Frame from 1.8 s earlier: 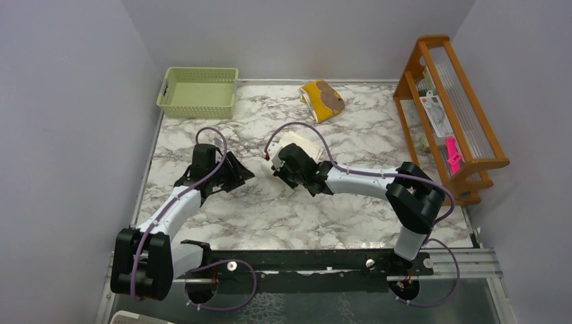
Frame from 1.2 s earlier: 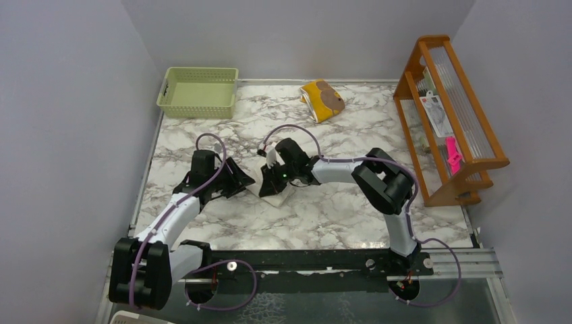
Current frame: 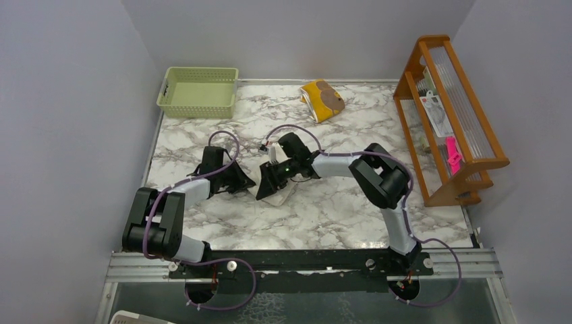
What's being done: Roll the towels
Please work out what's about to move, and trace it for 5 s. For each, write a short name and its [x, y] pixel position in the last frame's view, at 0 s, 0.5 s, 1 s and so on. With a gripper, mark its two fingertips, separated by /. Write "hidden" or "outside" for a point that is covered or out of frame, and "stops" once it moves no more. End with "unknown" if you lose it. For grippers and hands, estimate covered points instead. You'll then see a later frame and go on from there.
white towel: [281, 178] [276, 174] [276, 172] [275, 171] [274, 172] [275, 173] [275, 175] [275, 173] [272, 168] stops
robot's left gripper: [253, 184]/[254, 184] [249, 182]/[250, 182] [249, 183]/[250, 183] [248, 183]/[249, 183] [247, 181]/[248, 181] [235, 160]/[250, 153] [244, 179]/[258, 172] [257, 185]/[265, 181] [256, 172]/[257, 171] stops
robot's right gripper: [258, 199]/[264, 195] [270, 205]/[279, 188] [253, 205]/[258, 189] [256, 200]/[258, 194] [259, 196]/[259, 194] [268, 191]/[268, 191] [276, 188]/[276, 189] [274, 188]/[275, 188] [268, 175]/[277, 167] [264, 193]/[272, 177] [263, 189]/[267, 181]

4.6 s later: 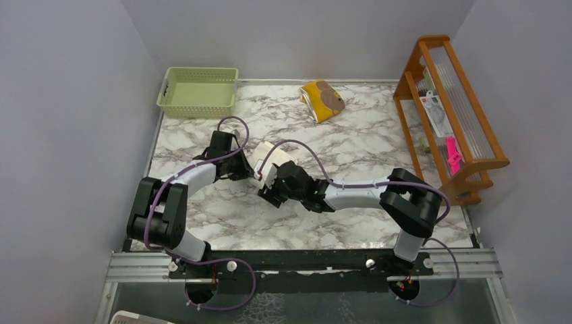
robot's left gripper: [254, 175]/[255, 174] [254, 174]/[255, 174] [239, 171]/[254, 163] [239, 168]/[256, 160] [251, 174]/[264, 166] [253, 171]/[261, 167] [252, 172]/[260, 168] [251, 172]/[260, 168] [240, 161]/[259, 153] [247, 166]/[265, 157] [261, 168]/[274, 161]
robot's right gripper: [264, 194]/[271, 179] [263, 187]/[266, 180] [268, 183]/[269, 181] [276, 174]/[276, 174] [277, 180]/[278, 180] [274, 166]/[280, 161] [261, 194]/[264, 180] [266, 182]/[267, 179] [267, 175]/[268, 174] [274, 165]/[275, 165] [278, 167]/[279, 167]

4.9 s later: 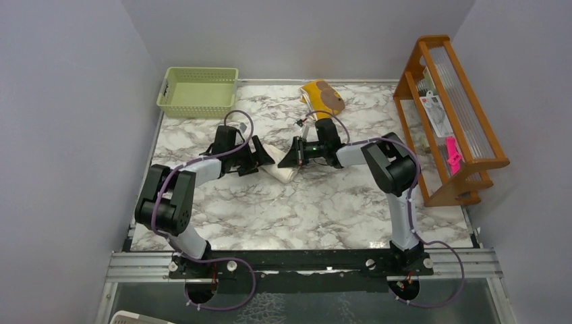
white towel: [280, 163] [279, 161] [278, 159] [278, 156] stops
robot's left gripper: [259, 169]/[274, 161] [261, 162]/[272, 157] [260, 162]/[271, 157] [260, 161]/[271, 157] [255, 155]/[270, 149] [252, 150]/[269, 142] [266, 164]/[283, 155] [267, 159]/[284, 150] [264, 149]/[280, 139] [256, 147]/[272, 134] [236, 146]/[252, 132]
robot's right gripper: [278, 167]/[279, 167] [275, 165]/[281, 160] [264, 178]/[270, 166] [279, 162]/[280, 161] [274, 162]/[275, 161] [279, 155]/[280, 155] [285, 156]/[285, 156] [285, 150]/[285, 150] [286, 153]/[286, 153] [283, 132]/[290, 127] [266, 138]/[273, 132]

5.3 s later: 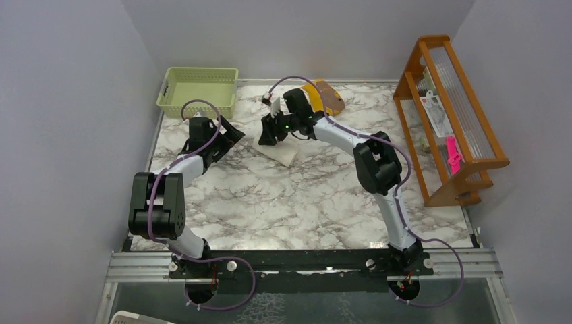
robot's left gripper: [229, 149]/[244, 134] [226, 150]/[241, 135] [228, 150]/[244, 136] [230, 151]/[246, 138] [231, 152]/[247, 140] [246, 159]/[261, 147] [258, 154]/[268, 140] [249, 151]/[259, 132] [263, 166]/[273, 145] [266, 161]/[274, 140] [267, 157]/[273, 143]
robot's right gripper: [259, 143]/[265, 137] [257, 146]/[264, 139] [257, 149]/[267, 138] [261, 155]/[274, 137] [267, 147]/[277, 136] [270, 149]/[274, 149] [266, 155]/[268, 156] [267, 155]/[270, 154] [268, 154]/[271, 153] [266, 155]/[269, 154] [264, 156]/[268, 155]

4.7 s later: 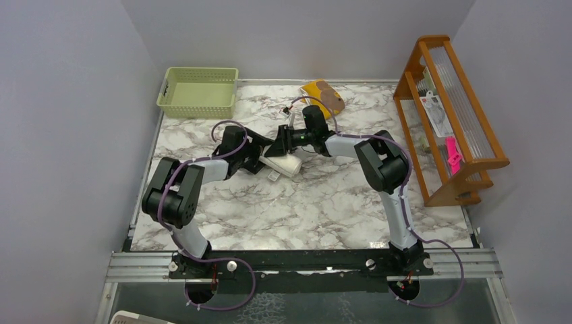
white towel: [281, 162] [278, 162] [252, 149] [222, 87] [217, 77] [216, 82] [213, 87] [210, 90] stops
robot's left gripper: [267, 161]/[274, 141] [265, 153]/[269, 143] [240, 142]/[245, 134] [202, 76]/[206, 68] [200, 75]/[203, 67] [203, 79]/[204, 68] [195, 91]/[200, 71] [171, 91]/[185, 74] [167, 83]/[170, 81] [176, 96]/[176, 96] [190, 100]/[190, 99]
robot's right gripper: [265, 156]/[268, 154] [264, 156]/[270, 154] [302, 136]/[310, 133] [303, 143]/[311, 140] stops

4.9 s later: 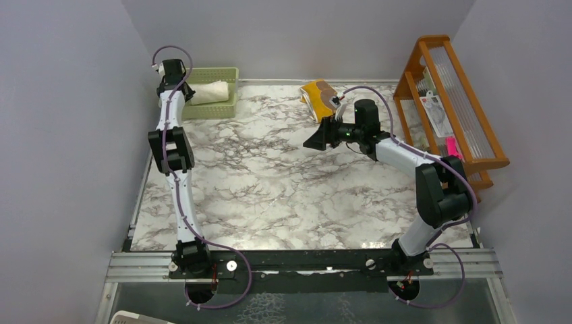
white towel: [208, 92] [216, 89] [223, 86] stops
yellow and brown towel: [323, 100] [323, 100] [323, 100] [323, 101] [326, 111] [326, 128] [302, 167] stops
robot's left gripper: [187, 99]/[187, 99] [201, 93]/[201, 93] [186, 79]/[190, 76] [180, 63]/[190, 56] [175, 86]/[190, 79] [184, 87]/[199, 80] [210, 128]/[222, 122] [212, 148]/[224, 143] [212, 156]/[225, 153] [238, 153]/[251, 153] [258, 163]/[269, 160]
robot's right gripper: [303, 144]/[312, 140] [304, 145]/[313, 141] [306, 113]/[323, 110] [316, 100]/[332, 98] [296, 117]/[297, 117] [320, 130]/[335, 130] [317, 140]/[335, 135] [303, 170]/[319, 160] [299, 179]/[314, 172] [302, 176]/[303, 175] [298, 165]/[299, 165]

